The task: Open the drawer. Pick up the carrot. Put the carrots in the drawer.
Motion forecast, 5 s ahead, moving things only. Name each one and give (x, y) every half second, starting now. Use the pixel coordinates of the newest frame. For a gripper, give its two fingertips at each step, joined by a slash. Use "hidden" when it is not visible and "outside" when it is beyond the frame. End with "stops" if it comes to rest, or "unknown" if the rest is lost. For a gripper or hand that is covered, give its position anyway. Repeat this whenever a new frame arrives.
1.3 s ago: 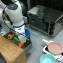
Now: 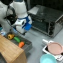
gray drawer: (18, 43) (18, 43) (18, 43) (18, 43) (18, 43) (18, 43) (18, 43) (18, 43) (17, 43) (16, 44) (15, 45)
orange carrot: (22, 45) (22, 45) (22, 45) (22, 45) (22, 45) (22, 45) (22, 45) (21, 45) (21, 45) (20, 46) (19, 47)
green cucumber: (17, 40) (17, 40) (17, 40) (17, 40) (17, 40) (17, 40) (17, 40) (17, 40) (16, 40) (16, 41) hidden
yellow bell pepper: (11, 37) (11, 37) (11, 37) (11, 37) (11, 37) (11, 37) (11, 37) (11, 37) (10, 37) (9, 38) (8, 39)
gripper: (25, 34)/(29, 30) (24, 33)/(29, 29) (24, 33)/(29, 29) (24, 36)/(29, 32) (24, 37)/(29, 32) (24, 37)/(29, 33) (23, 38)/(29, 33) (23, 38)/(29, 33) (22, 38)/(28, 34) (21, 39)/(28, 34) (20, 40)/(27, 35)

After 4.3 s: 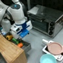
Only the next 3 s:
gray drawer: (16, 44) (15, 45) (14, 46) (13, 47) (13, 47) stops
orange carrot: (20, 46) (19, 46) (18, 47) (17, 48) hidden hidden hidden
green cucumber: (16, 41) hidden hidden hidden hidden (12, 42) (12, 42)
yellow bell pepper: (9, 38) (9, 38) (8, 39) (7, 39) (6, 40) stops
gripper: (21, 39)/(28, 34) (21, 40)/(27, 35) (20, 41)/(26, 36) (19, 42)/(26, 37) (20, 42)/(26, 37) (24, 40)/(30, 34) (29, 37)/(34, 32)

